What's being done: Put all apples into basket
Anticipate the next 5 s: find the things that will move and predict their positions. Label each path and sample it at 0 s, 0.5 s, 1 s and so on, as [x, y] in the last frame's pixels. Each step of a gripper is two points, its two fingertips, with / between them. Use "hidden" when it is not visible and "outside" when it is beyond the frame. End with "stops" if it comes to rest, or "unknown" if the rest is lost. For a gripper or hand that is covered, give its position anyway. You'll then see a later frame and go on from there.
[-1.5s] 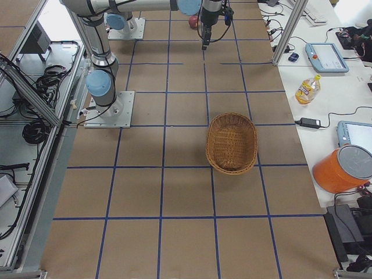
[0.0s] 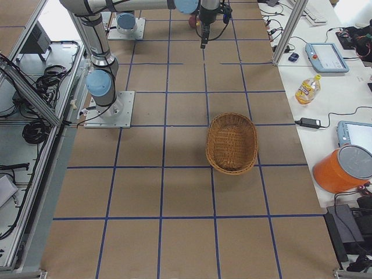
red apple: [194, 22] [194, 22] [194, 22] [196, 22] [198, 26] [198, 45] [198, 55] [199, 59] [200, 62] stops
robot's left gripper: [201, 9]/[199, 15] [198, 16]/[195, 22] [196, 19]/[192, 24] [197, 19]/[194, 24] [201, 22]/[199, 27] [199, 43]/[200, 49] [198, 55]/[199, 61] [202, 45]/[203, 52] [204, 16]/[204, 24] outside/[203, 6] outside/[199, 3]
robot's right gripper: [203, 36]/[203, 48] [203, 36]/[203, 48] [203, 36]/[203, 48] [204, 36]/[203, 48] [204, 36]/[203, 48] [205, 36]/[205, 48] [206, 38]/[206, 50] [206, 40]/[205, 52] [204, 46]/[203, 58] [209, 54]/[207, 65] [207, 48]/[205, 58]

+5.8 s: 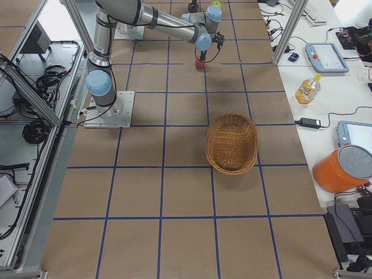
red apple: [200, 62] [200, 62] [201, 62] [205, 60] [214, 67] [221, 106] [226, 137] [227, 150] [227, 161] stops
dark purple-red apple: [193, 8] [194, 5] [195, 3] [196, 1] hidden hidden [200, 59] stops
robot's left gripper: [195, 5]/[193, 9] [195, 5]/[194, 8] outside/[196, 2] [198, 1]/[197, 6] [199, 23]/[200, 29] [200, 48]/[203, 54] [200, 54]/[202, 60] [202, 40]/[205, 47] [208, 10]/[209, 17] outside/[213, 4] outside/[216, 4]
robot's right gripper: [203, 50]/[201, 61] [203, 54]/[200, 64] [204, 58]/[201, 68] [206, 55]/[204, 64] [222, 59]/[219, 69] [230, 97]/[229, 109] [229, 140]/[230, 153] [228, 157]/[229, 170] [230, 156]/[231, 171] [236, 138]/[238, 153] [236, 86]/[234, 99]

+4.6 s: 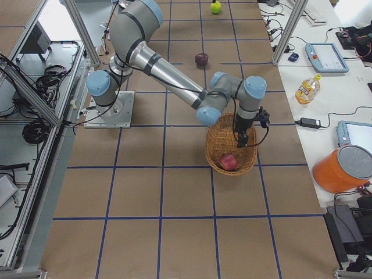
dark purple-red apple: [202, 59] [202, 59] [202, 59] [202, 59] [202, 59] [205, 60] [213, 63] [221, 65] [224, 85] [225, 112] [225, 139]
green apple: [216, 7] hidden hidden hidden hidden [217, 0] hidden hidden hidden hidden [204, 60]
robot's left gripper: outside/[214, 3] outside/[216, 4] [216, 1]/[216, 8] [216, 5]/[216, 11] outside/[218, 3] outside/[215, 4] [210, 6]/[211, 11] [208, 20]/[209, 27] [206, 41]/[209, 48] [203, 55]/[206, 62] [205, 52]/[209, 60]
robot's right gripper: [237, 131]/[239, 146] [235, 78]/[232, 90] [221, 49]/[216, 59] [211, 48]/[206, 57] [205, 52]/[200, 61] [203, 55]/[198, 63] [207, 53]/[202, 61] [220, 53]/[215, 62] [231, 86]/[228, 97] [224, 121]/[224, 134] [226, 138]/[226, 152]

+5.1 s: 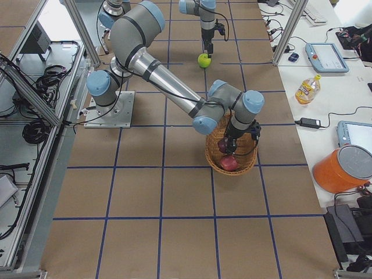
dark purple-red apple: [226, 145] [224, 146] [222, 145] [220, 142] stops
green apple: [204, 60] [204, 60] [204, 60] [204, 60] [204, 60] [204, 60] [204, 60] [205, 60] [207, 59] [211, 69] [218, 84]
robot's left gripper: [206, 48]/[209, 56] [207, 23]/[208, 31] [204, 1]/[205, 9] outside stops
robot's right gripper: [226, 139]/[226, 152] [228, 137]/[227, 152] [229, 105]/[228, 120] [223, 51]/[218, 62] [213, 45]/[208, 54] [207, 49]/[203, 58] [206, 53]/[202, 61] [205, 55]/[200, 63] [205, 56]/[201, 64] [212, 52]/[208, 60] [219, 67]/[216, 76]

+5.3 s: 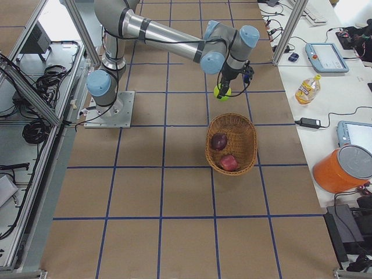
green apple: [222, 92] [227, 107] [232, 121] [235, 126] [239, 130] [243, 133] stops
robot's right gripper: [220, 85]/[218, 96] [227, 110]/[226, 122] [230, 118]/[229, 130] [231, 117]/[230, 130] [222, 101]/[221, 115] [212, 62]/[208, 76] [198, 44]/[192, 54] [189, 41]/[185, 52] stops

